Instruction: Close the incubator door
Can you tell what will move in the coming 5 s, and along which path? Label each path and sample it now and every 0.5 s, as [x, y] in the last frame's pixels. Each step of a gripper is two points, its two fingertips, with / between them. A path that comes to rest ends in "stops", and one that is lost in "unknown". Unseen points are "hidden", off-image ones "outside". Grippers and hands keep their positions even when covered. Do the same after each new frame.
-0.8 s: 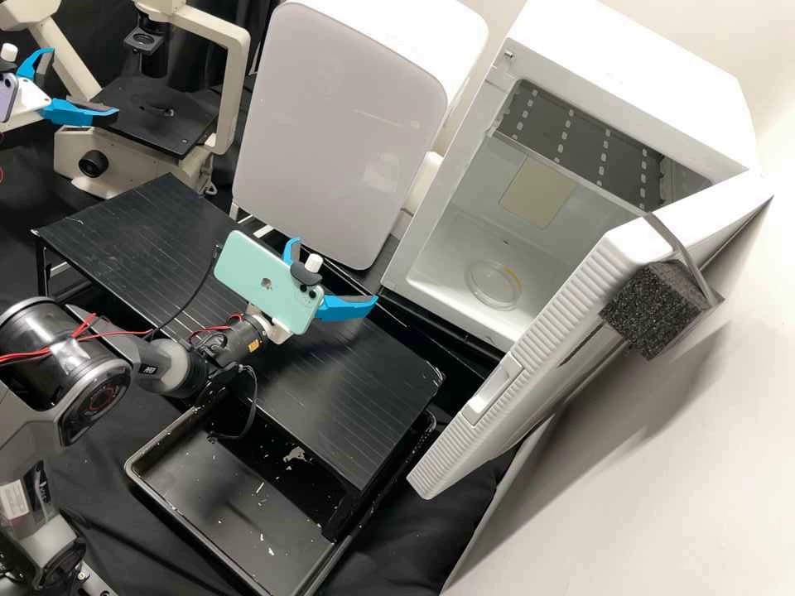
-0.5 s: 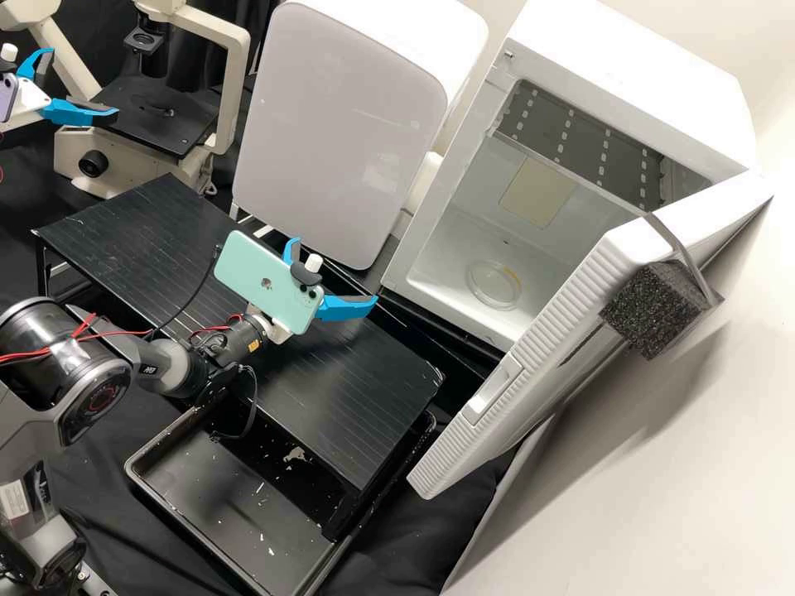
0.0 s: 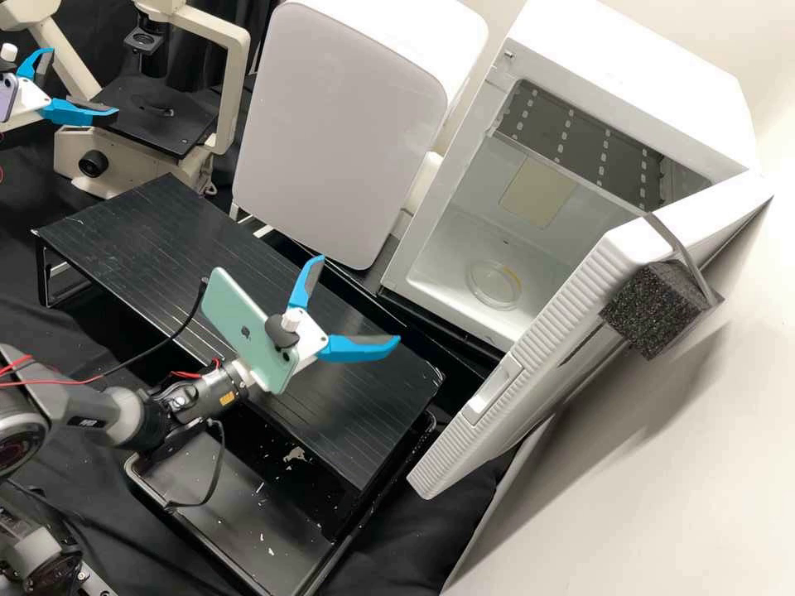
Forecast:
white incubator door: [593, 330] [593, 330] [593, 330] [591, 328] [577, 308] [558, 279] [556, 268] [553, 257] [553, 255] [553, 255] [551, 246]
robot's right gripper: [394, 344]/[319, 259] [410, 479]/[386, 369] [437, 512]/[423, 397] [454, 498]/[431, 380] [434, 458]/[398, 335] [389, 359]/[315, 250] [372, 330]/[290, 238] [385, 320]/[306, 241] [397, 344]/[325, 254] [406, 349]/[337, 261] [410, 330]/[339, 247]

